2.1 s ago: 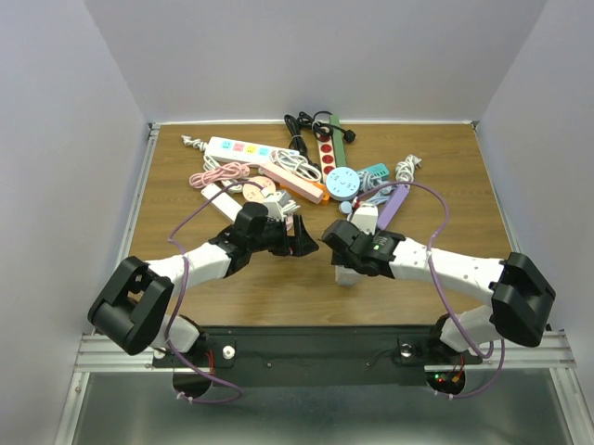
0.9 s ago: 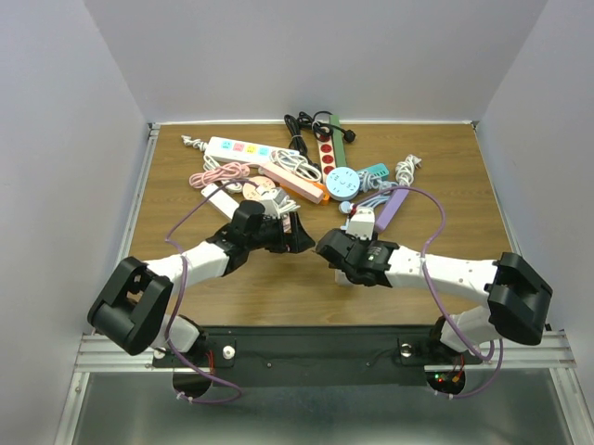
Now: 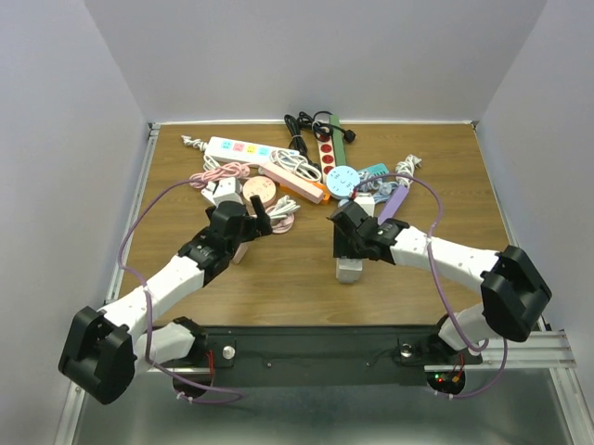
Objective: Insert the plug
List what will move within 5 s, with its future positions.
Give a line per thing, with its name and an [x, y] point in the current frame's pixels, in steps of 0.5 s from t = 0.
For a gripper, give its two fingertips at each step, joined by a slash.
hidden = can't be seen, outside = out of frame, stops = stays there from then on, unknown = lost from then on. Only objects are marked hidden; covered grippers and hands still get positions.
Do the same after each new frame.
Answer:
pink cube plug adapter: [239, 249] [239, 249] [239, 249] hidden hidden hidden [239, 249] [240, 250] [247, 250] [252, 252] [260, 251]
robot's left gripper: [239, 224]/[268, 217] [217, 244]/[245, 232] [217, 251]/[245, 239] [221, 248]/[249, 238] [242, 262]/[269, 256] [230, 245]/[260, 236] [215, 239]/[245, 229] [221, 233]/[249, 224] [235, 249]/[262, 239] [241, 256]/[268, 246] [247, 248]/[264, 242]
robot's right gripper: [339, 247]/[360, 247] [349, 228]/[379, 229] [349, 223]/[381, 223] [348, 222]/[380, 221] [348, 221]/[380, 221] [348, 221]/[380, 220] [348, 219]/[380, 219] [349, 220]/[381, 220] [350, 218]/[382, 218] [349, 219]/[381, 219] [347, 229]/[377, 225]

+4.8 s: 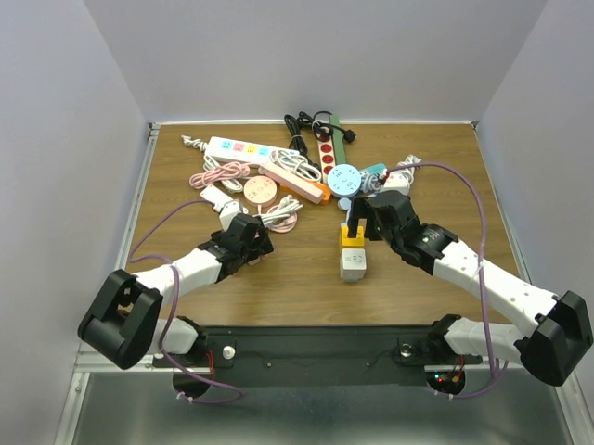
pink cube plug adapter: [253, 252] [268, 250] [288, 237] hidden hidden hidden hidden hidden [316, 266] [316, 263] [316, 260]
plain white power strip: [225, 203] [231, 209] [238, 219] [241, 224] [241, 225] [241, 225] [241, 225] hidden hidden [241, 225] [241, 225]
bundled white and pink cords: [279, 215] [287, 212] [294, 211] stops
robot's left gripper: [240, 253]/[267, 243] [252, 248]/[271, 242] [285, 237]/[301, 228] [301, 230]/[316, 218] [304, 235]/[319, 223] [304, 232]/[320, 221] [303, 235]/[317, 221] [296, 248]/[314, 230] [291, 251]/[310, 234] [283, 219]/[306, 213] [289, 224]/[312, 221]
robot's right gripper: [349, 221]/[381, 220] [333, 233]/[360, 224] [303, 240]/[328, 221] [294, 241]/[318, 219] [297, 239]/[318, 217] [299, 235]/[319, 215] [297, 239]/[317, 219] [293, 247]/[309, 230] [307, 241]/[309, 240] [296, 275]/[317, 262] [302, 273]/[327, 264]

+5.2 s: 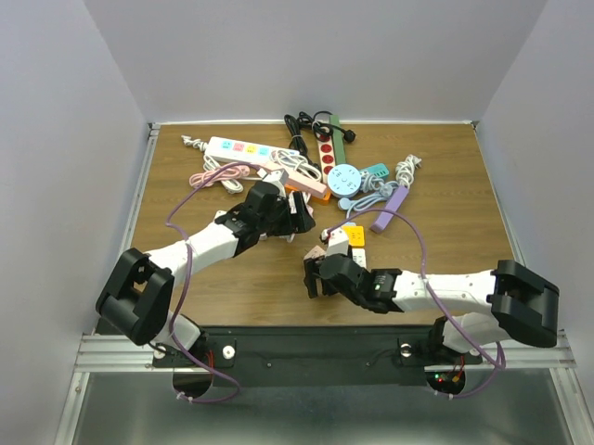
pink cube plug adapter: [316, 260] [316, 260] [316, 260] [316, 260] [314, 259] [309, 254] [298, 231] [285, 203] [276, 194] [286, 207] [306, 222]
round pink socket: hidden hidden hidden hidden hidden [264, 200] [263, 201] [264, 202] [266, 204] [280, 214] [303, 231]
plain white power strip: [241, 225] [241, 225] [241, 225] [241, 225] [241, 225] [241, 225] [241, 225] [242, 225] [242, 225] [260, 235] [286, 258]
white cube adapter: [354, 263] [375, 261] [390, 262] stops
yellow cube adapter: [352, 237] [368, 238] [380, 240] [380, 240] [380, 240] [380, 240] [380, 240] hidden [380, 240] stops
long light blue power strip: [351, 251] [359, 251] [367, 251] stops
bundled white and pink cords: [295, 214] [295, 214] [295, 214] [295, 214] [295, 214] [295, 214] [295, 214] [295, 215] [296, 217] [315, 225] [337, 237]
robot's left gripper: [290, 225]/[314, 223] [290, 224]/[313, 222] [289, 222]/[313, 221] [289, 222]/[313, 221] [276, 210]/[300, 208] [250, 203]/[274, 198] [241, 202]/[264, 196] [240, 195]/[263, 188] [251, 193]/[261, 190] [264, 204]/[267, 203] [287, 226]/[289, 225]
robot's right gripper: [305, 279]/[330, 270] [323, 285]/[349, 276] [318, 287]/[342, 273] [315, 274]/[338, 259] [309, 275]/[329, 257] [306, 269]/[320, 255] [291, 246]/[306, 230] [284, 219]/[296, 204] [271, 201]/[285, 189] [283, 219]/[298, 210] [298, 230]/[315, 225]

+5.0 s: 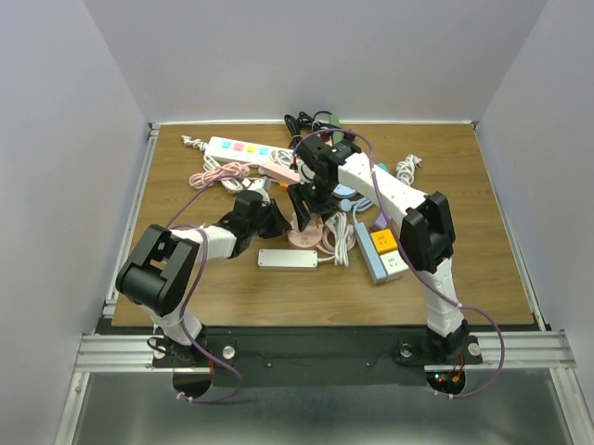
pink cube plug adapter: [307, 222] [314, 231] [318, 236] [318, 239] [320, 241] [319, 240] [317, 237] [316, 237] [314, 234] [311, 231] [309, 229]
robot's right gripper: [299, 231]/[317, 226] [305, 243]/[324, 241] [304, 246]/[323, 246] [305, 248]/[324, 248] [307, 249]/[326, 250] [306, 248]/[325, 249] [304, 246]/[324, 247] [305, 245]/[325, 246] [302, 241]/[322, 242] [300, 238]/[320, 239] [298, 235]/[318, 237]

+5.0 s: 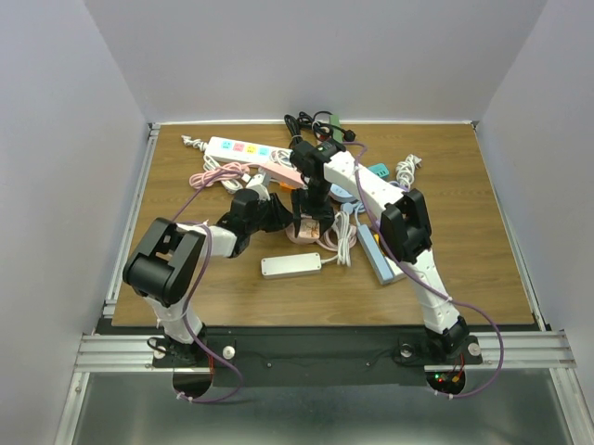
robot's left gripper: [289, 218]/[295, 217] [293, 215]/[295, 215] [296, 215]/[297, 215] [297, 215]/[298, 215] [298, 215]/[298, 215] [298, 215]/[298, 215] [298, 215]/[298, 215] [280, 217]/[283, 216] [264, 220]/[269, 218] [261, 223]/[266, 221] [258, 224]/[263, 222]
robot's right gripper: [298, 235]/[318, 237] [298, 231]/[319, 232] [300, 225]/[320, 226] [301, 213]/[324, 215] [301, 213]/[321, 215] [298, 216]/[319, 215] [297, 218]/[318, 217] [298, 219]/[319, 218] [297, 220]/[318, 219] stops

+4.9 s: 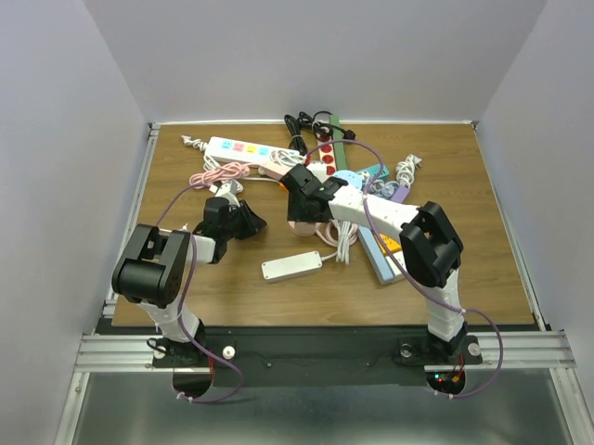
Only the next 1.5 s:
robot's left gripper: [259, 223]/[264, 222] [247, 218]/[261, 214] [234, 213]/[252, 206] [209, 187]/[231, 178]
robot's right gripper: [295, 221]/[315, 222] [296, 218]/[324, 217] [331, 186]/[363, 187] [415, 166]/[446, 179]

